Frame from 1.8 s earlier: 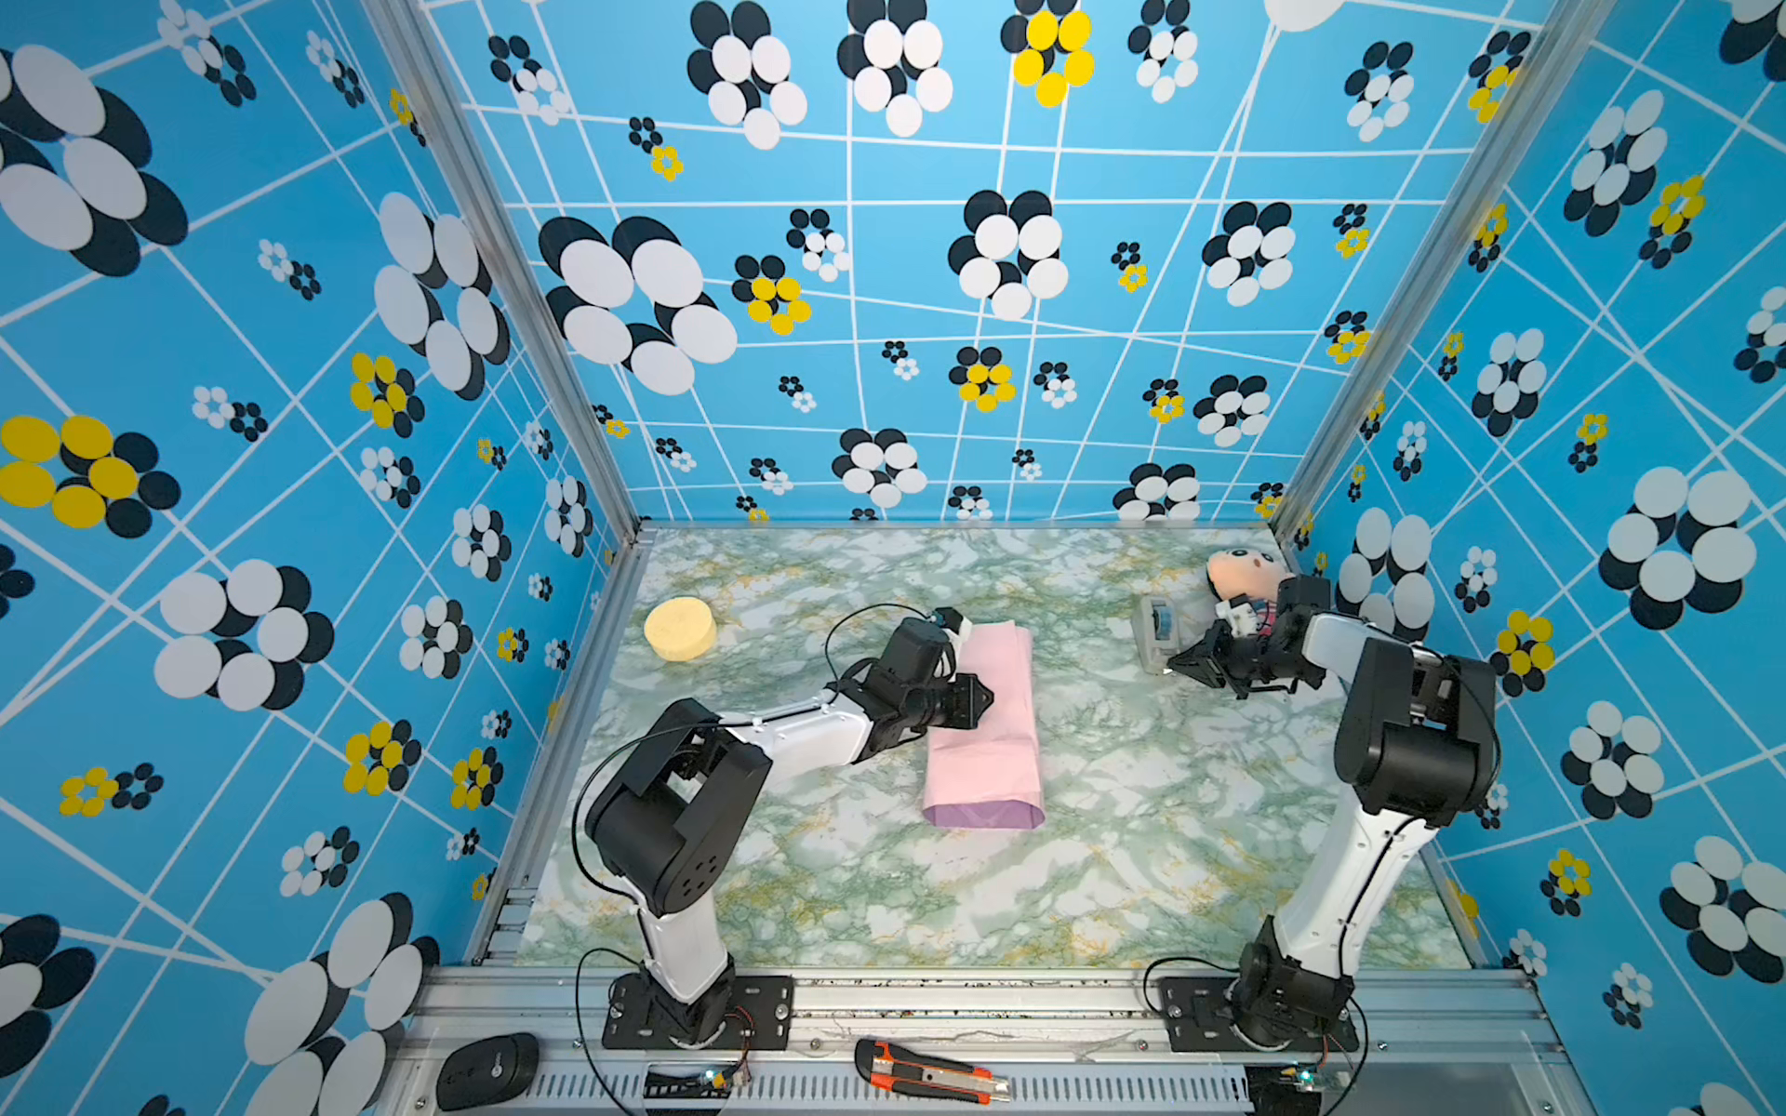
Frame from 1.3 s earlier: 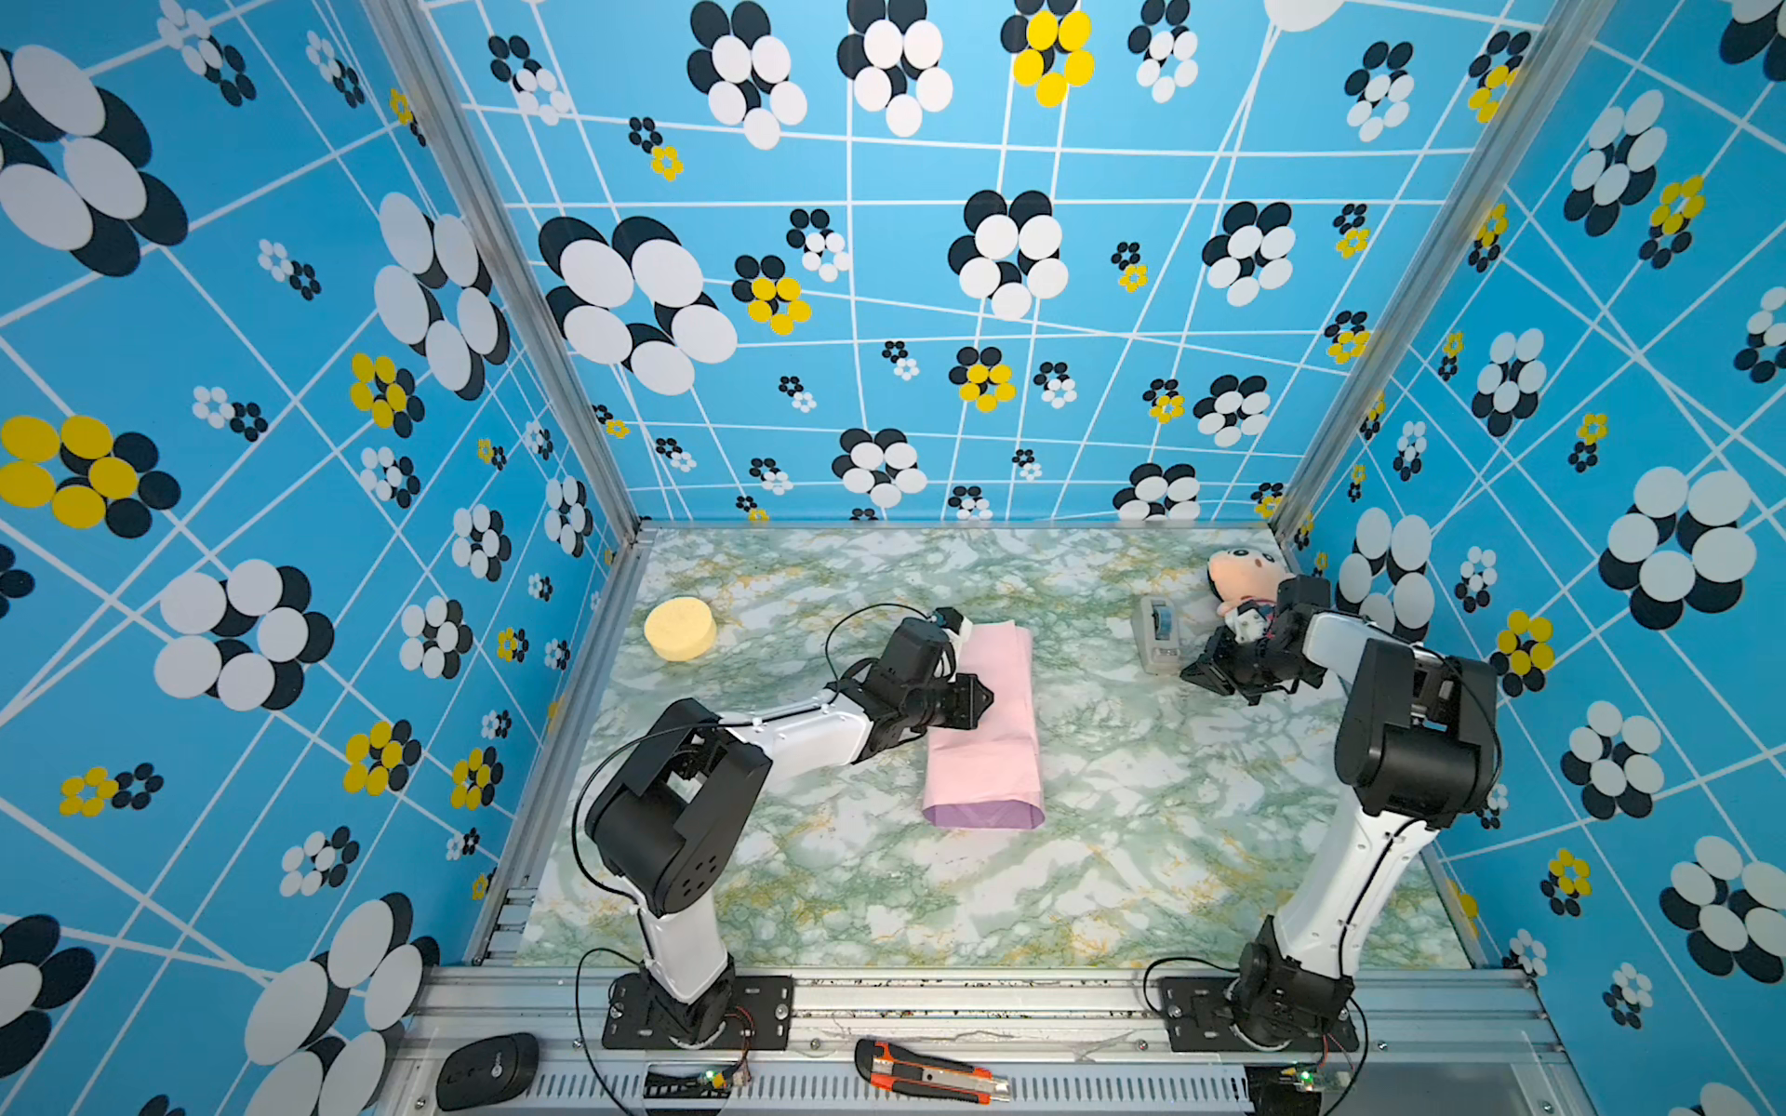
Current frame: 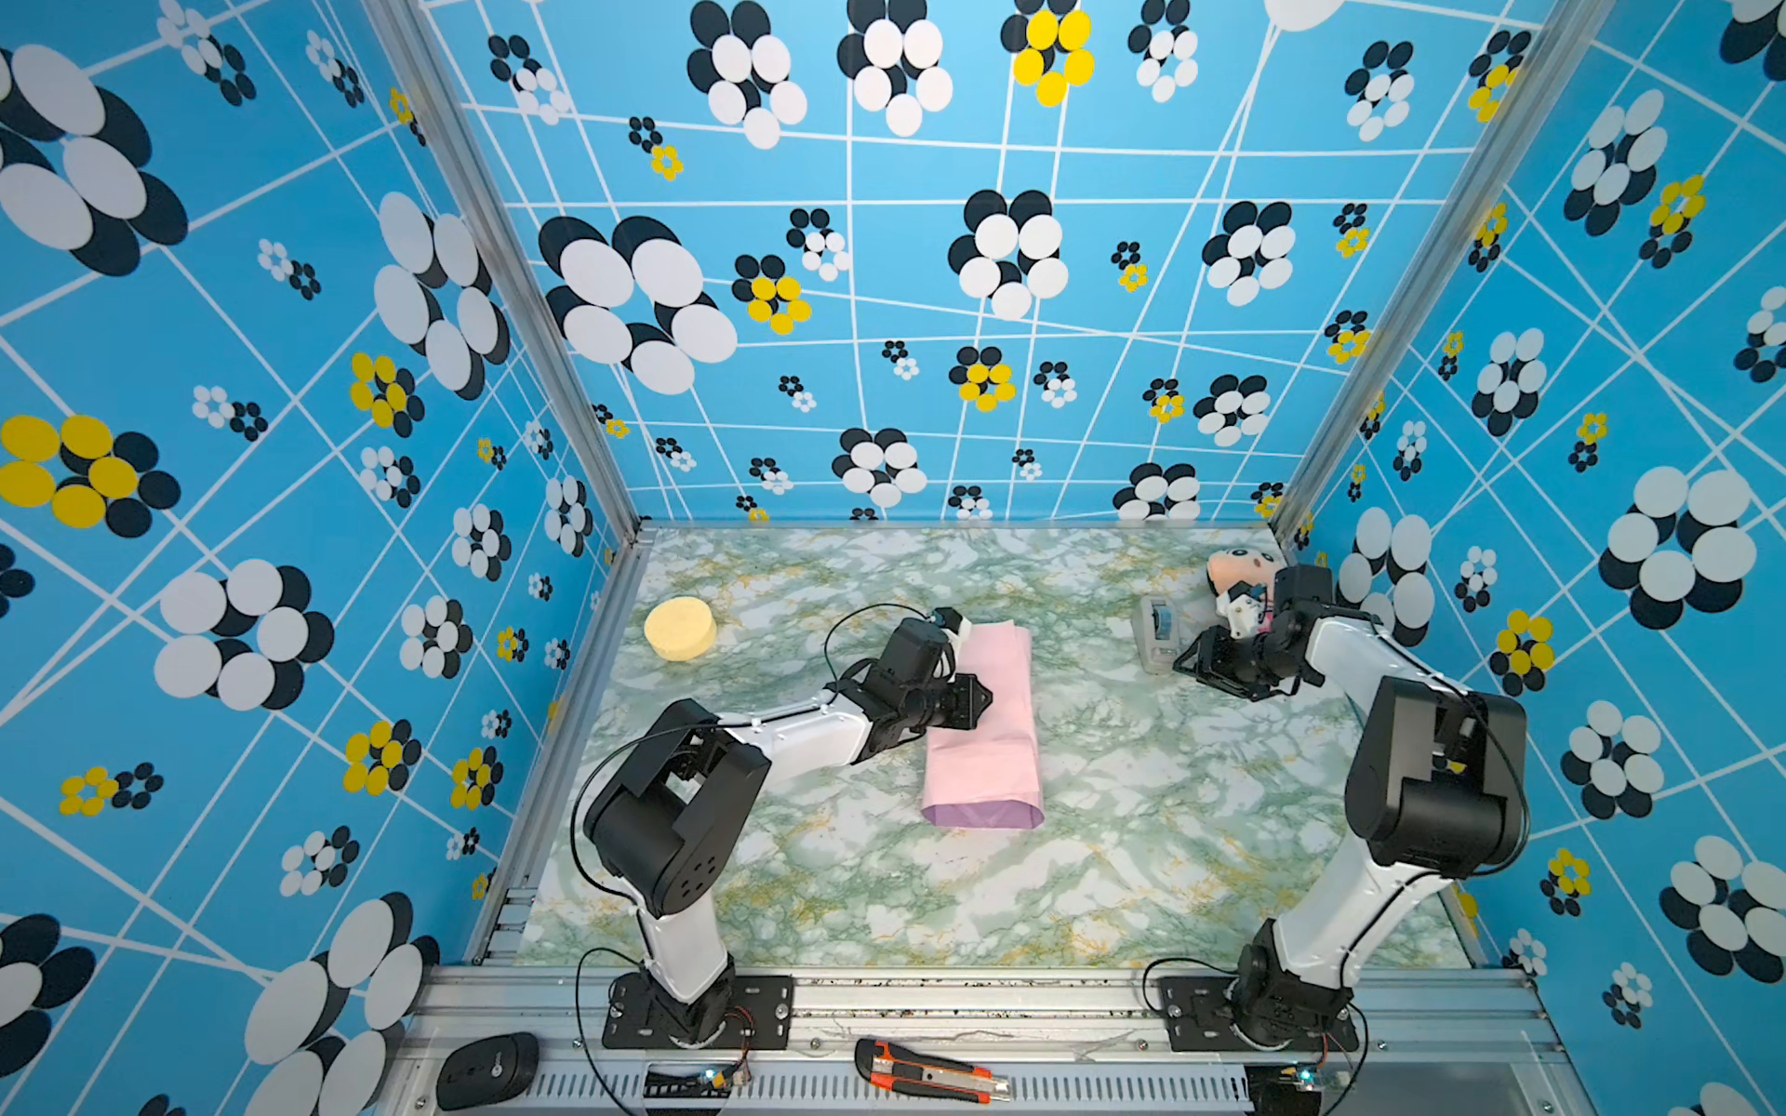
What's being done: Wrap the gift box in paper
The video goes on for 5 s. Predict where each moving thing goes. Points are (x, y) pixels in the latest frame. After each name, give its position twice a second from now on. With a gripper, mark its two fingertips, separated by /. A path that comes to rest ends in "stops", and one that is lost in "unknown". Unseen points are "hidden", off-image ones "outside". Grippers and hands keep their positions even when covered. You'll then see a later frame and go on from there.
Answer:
robot's right gripper: (1176, 666)/(1197, 676) (1163, 668)/(1190, 676) (1156, 670)/(1175, 675) (1153, 670)/(1163, 673) (1166, 671)/(1167, 671) (1175, 671)/(1175, 672) (1170, 648)/(1170, 648) (1105, 663)/(1105, 663) (1055, 672)/(1056, 672) (1037, 678)/(1037, 677) (1029, 691)/(1029, 690)

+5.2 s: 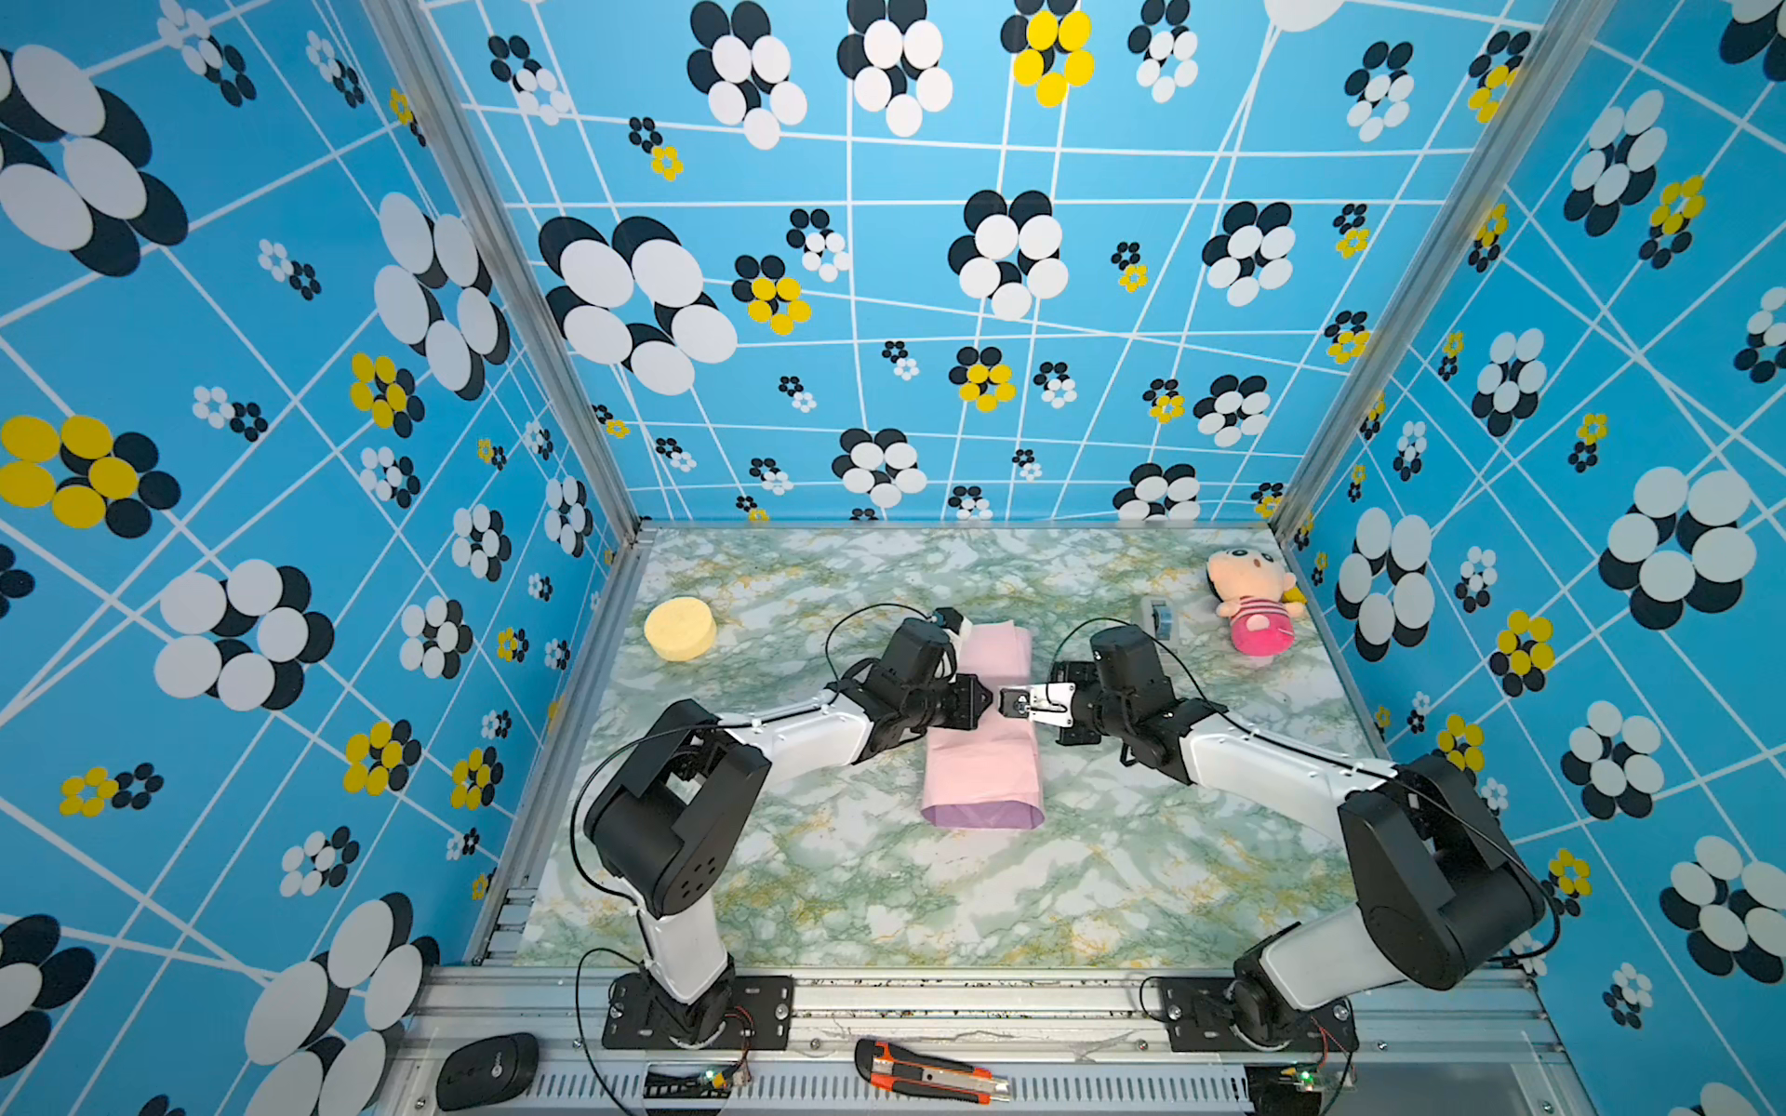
robot's right gripper: (1031, 691)/(1032, 690) (1037, 707)/(1037, 698) (1049, 718)/(1048, 695) (1071, 701)/(1084, 673) (1024, 665)/(1046, 666) (1013, 689)/(1039, 698) (1015, 706)/(1026, 711) (1005, 692)/(1038, 711) (1001, 698)/(1021, 709) (997, 696)/(1028, 716) (1001, 706)/(1029, 730)

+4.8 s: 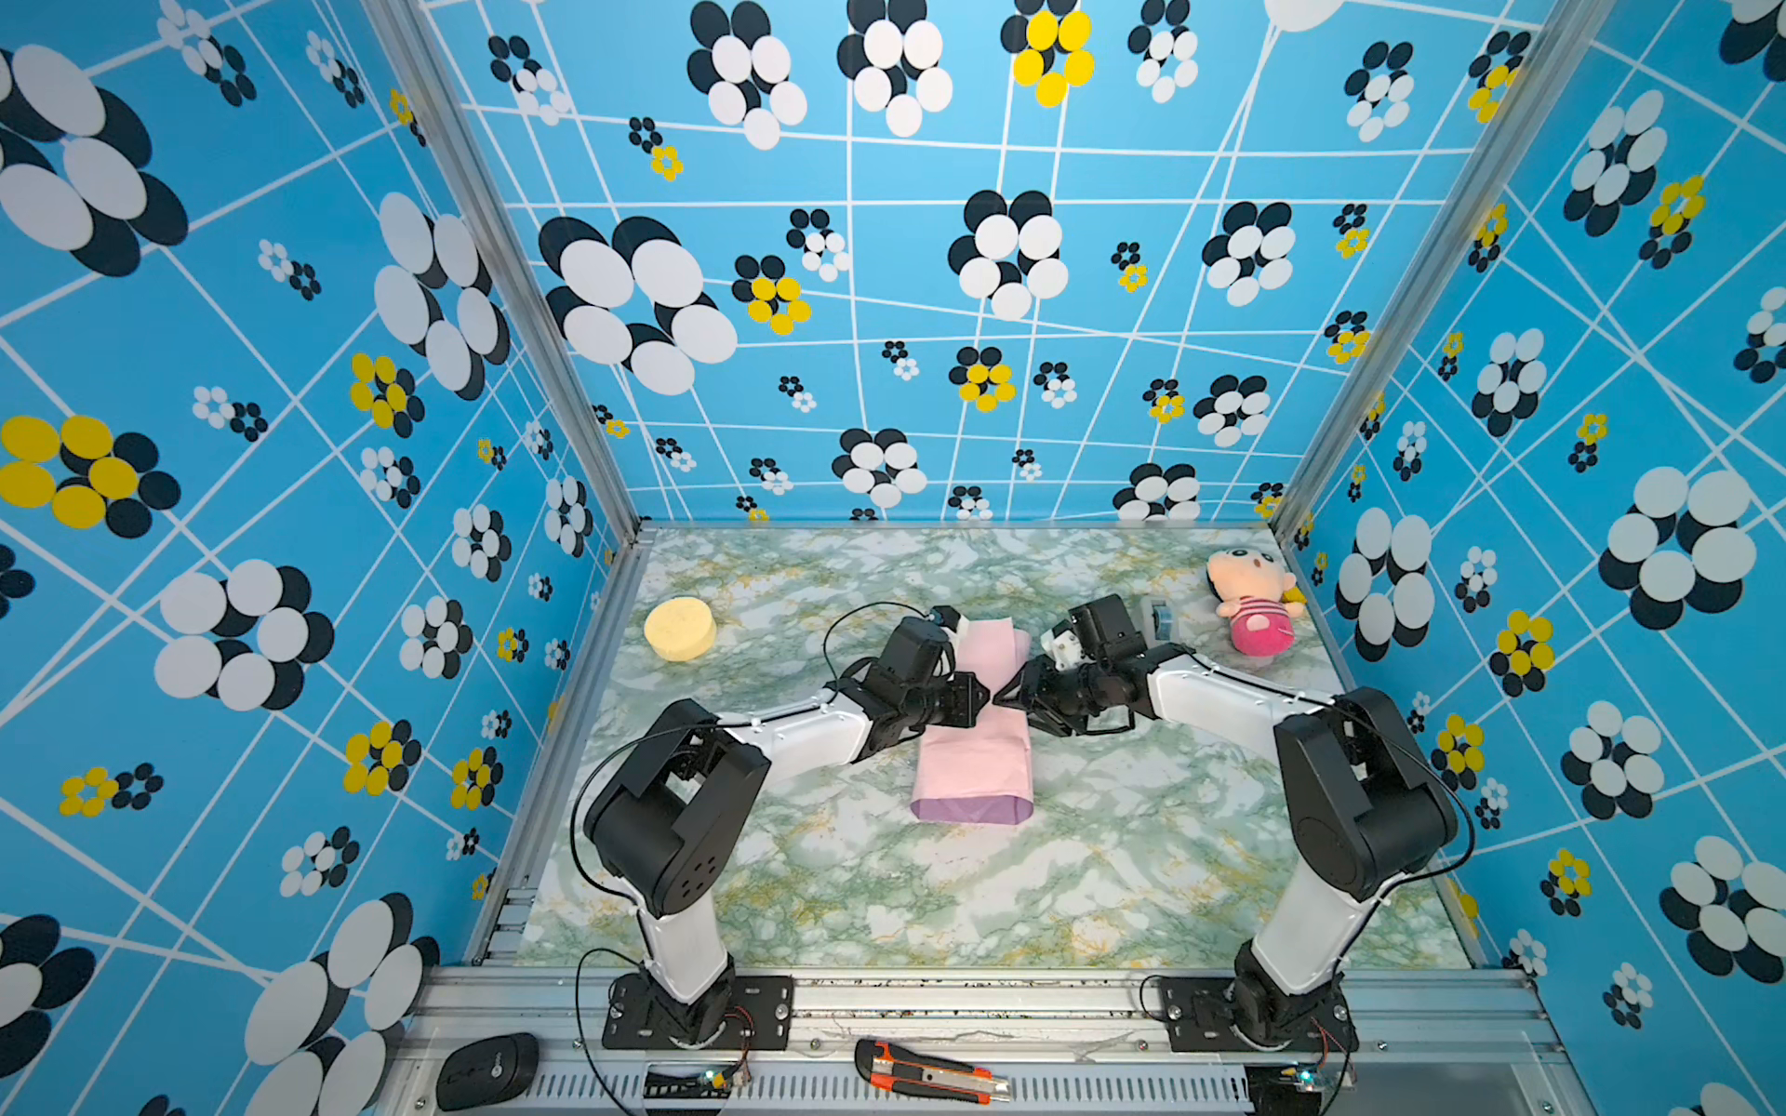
robot's left gripper: (979, 695)/(989, 696) (978, 695)/(989, 696) (975, 692)/(992, 693) (912, 650)/(946, 643) (925, 699)/(955, 692) (930, 694)/(961, 686) (940, 687)/(979, 707) (978, 702)/(1002, 756) (972, 702)/(989, 752) (975, 701)/(988, 736) (976, 701)/(990, 736)
robot's right gripper: (995, 701)/(1016, 718) (1044, 695)/(1055, 706) (1035, 709)/(1053, 725) (1006, 665)/(1040, 679) (1009, 691)/(1025, 697) (1028, 674)/(1061, 685) (1046, 713)/(1079, 715) (1039, 705)/(1069, 701) (1036, 725)/(1067, 726) (1032, 749)/(1061, 749) (1027, 742)/(1042, 742)

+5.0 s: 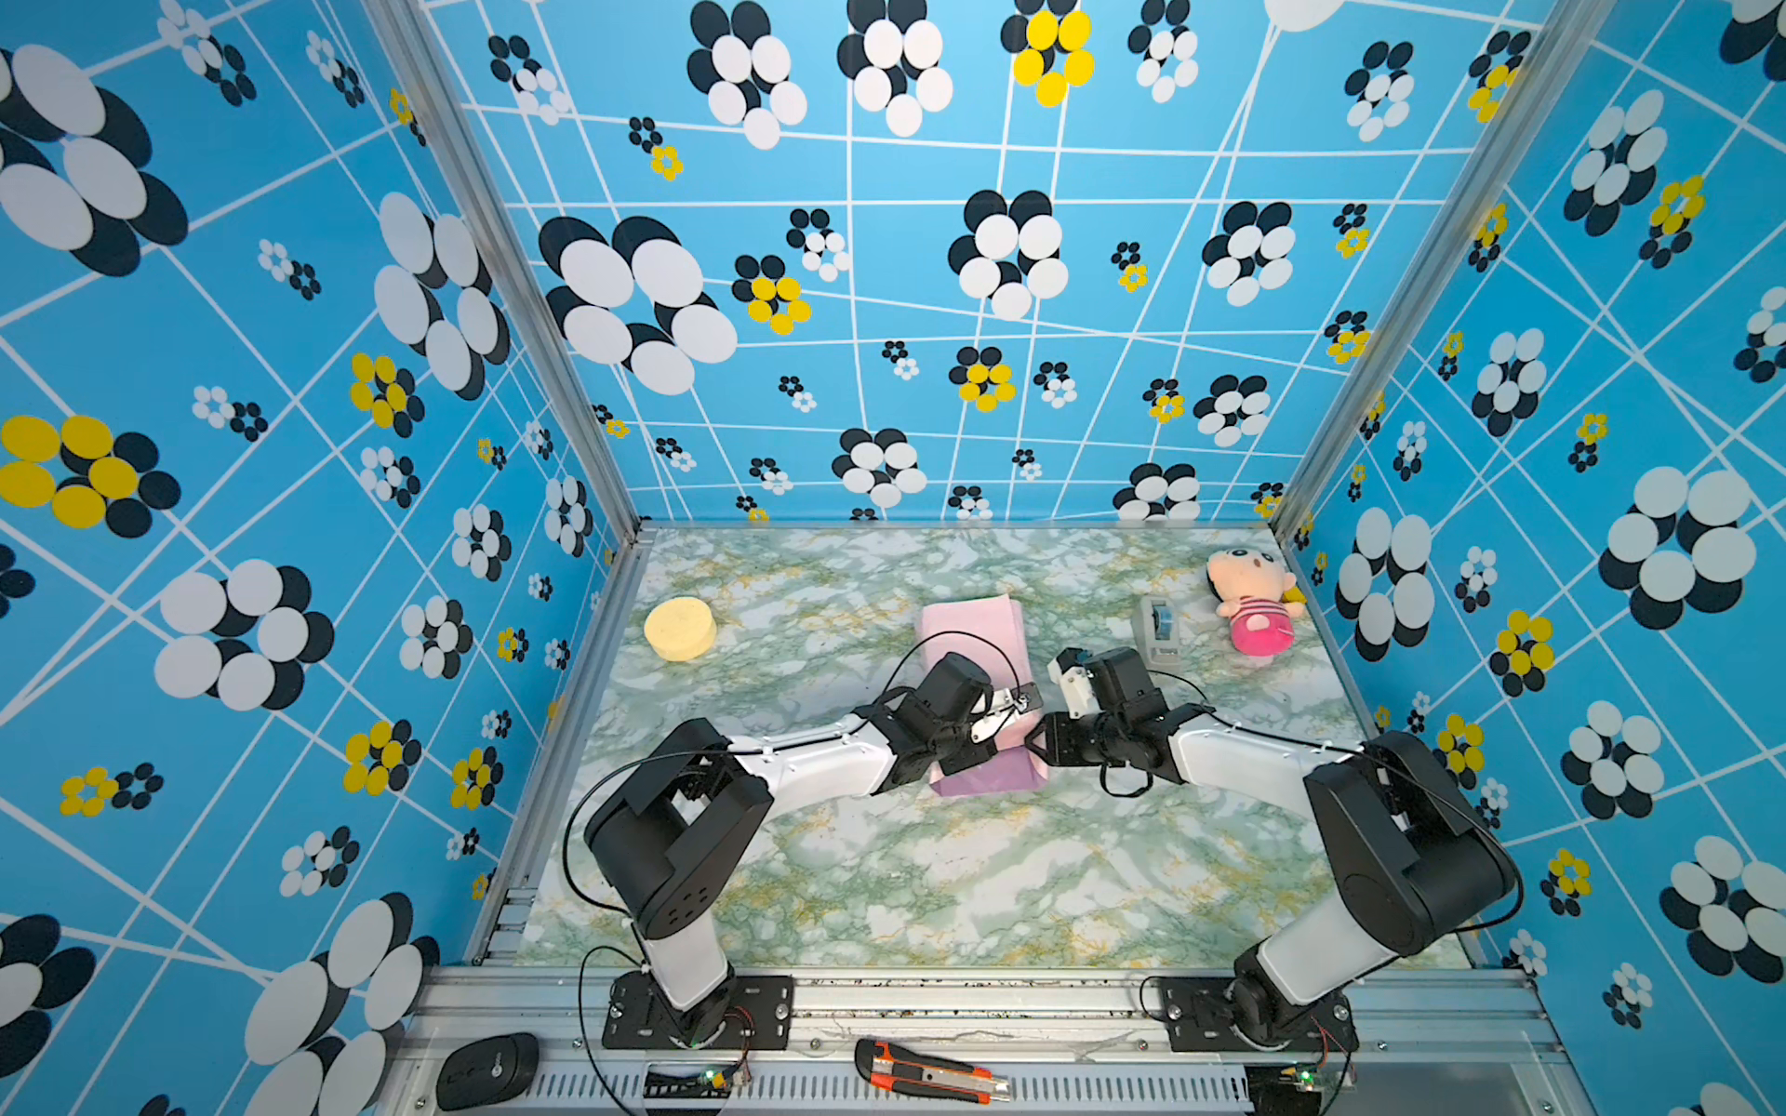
robot's right gripper: (1026, 742)/(1043, 742) (1029, 743)/(1030, 743) (1029, 741)/(1034, 741) (1024, 736)/(1053, 735) (1015, 739)/(1043, 735) (1034, 739)/(1067, 735) (1034, 747)/(1065, 744) (1035, 728)/(1046, 727) (1037, 737)/(1055, 738) (1035, 741)/(1062, 744) (1064, 723)/(1086, 729)

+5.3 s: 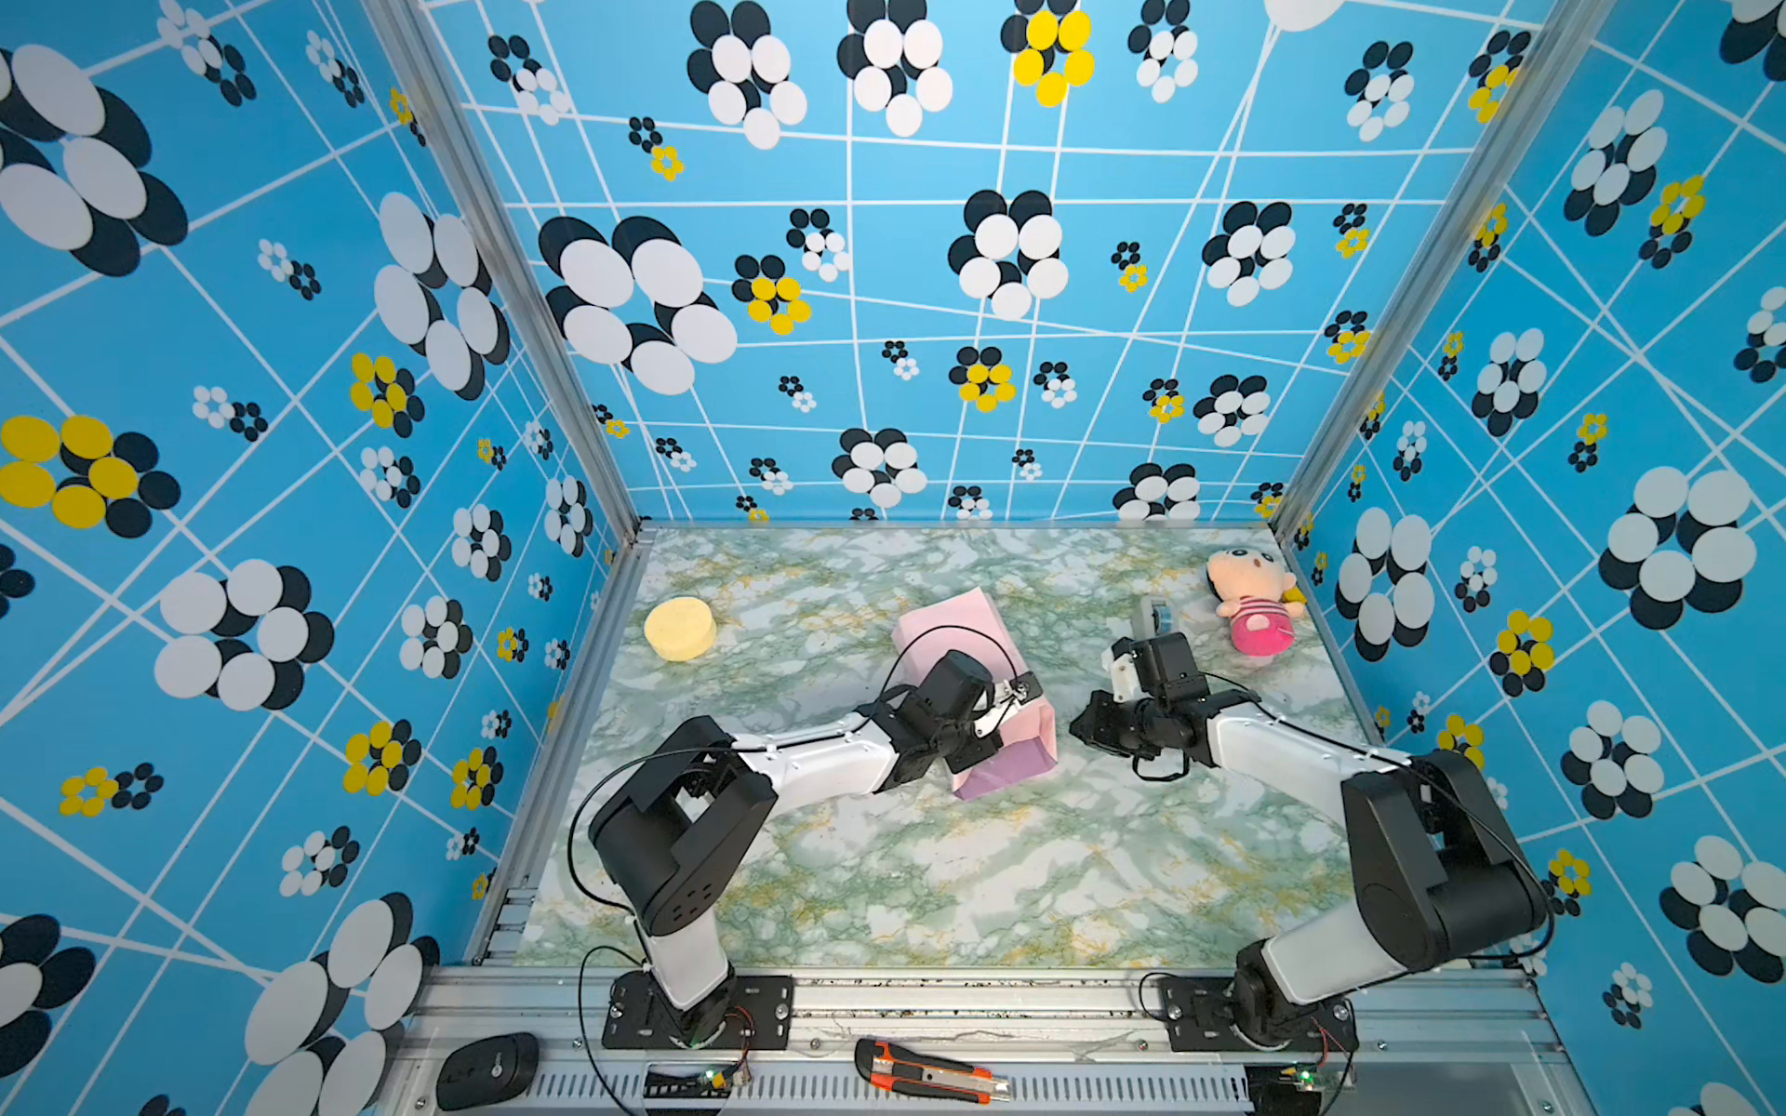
robot's right gripper: (1071, 728)/(1078, 731) (1045, 722)/(1048, 724) (1031, 730)/(1034, 731) (1018, 738)/(1021, 738) (1010, 745)/(1013, 745) (1013, 740)/(1018, 742) (1021, 733)/(1023, 734) (1014, 743)/(1015, 743) (1006, 767)/(1007, 767) (1033, 775)/(1033, 775) (1055, 728)/(1055, 728)

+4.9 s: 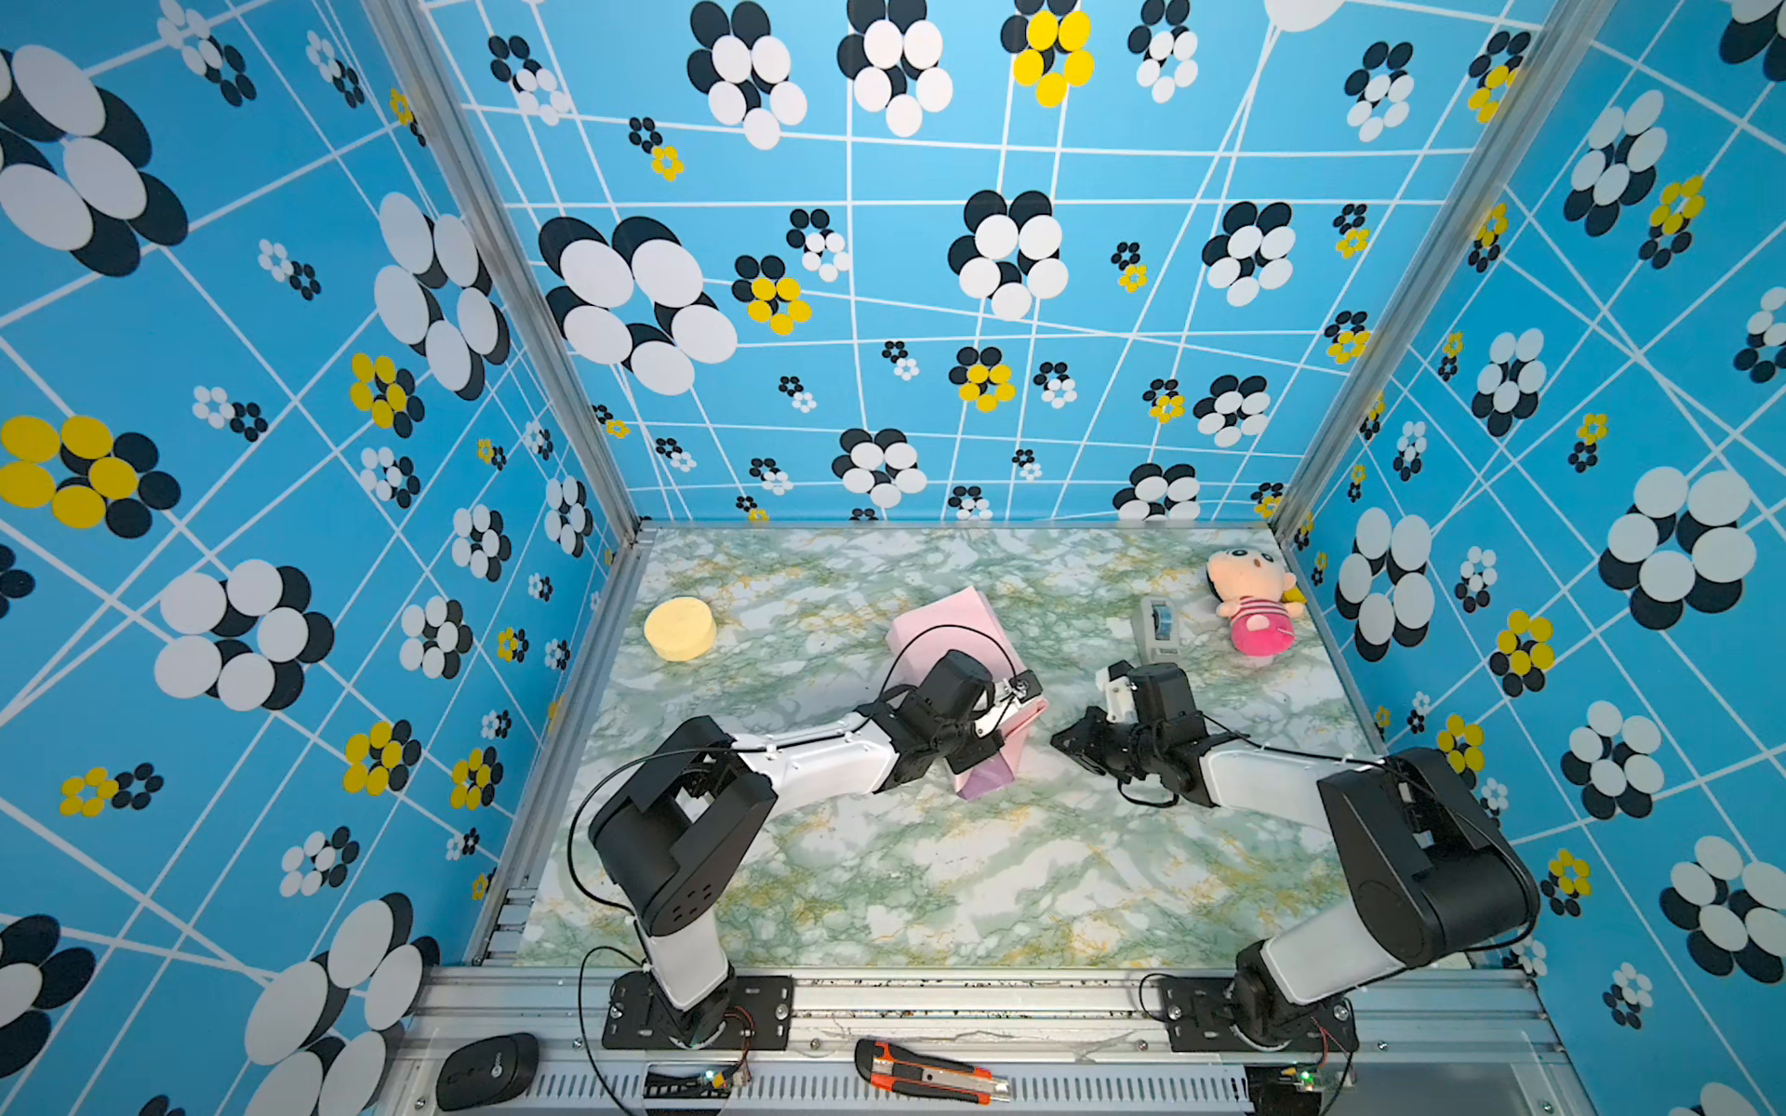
robot's right gripper: (1053, 740)/(1053, 741) (1051, 697)/(1052, 697) (1034, 712)/(1035, 712) (1030, 714)/(1030, 714) (1027, 730)/(1027, 731) (1020, 729)/(1020, 729) (1011, 729)/(1011, 729) (1007, 734)/(1008, 735) (1001, 755)/(1002, 755) (1007, 788)/(1007, 788) (1027, 759)/(1027, 759)

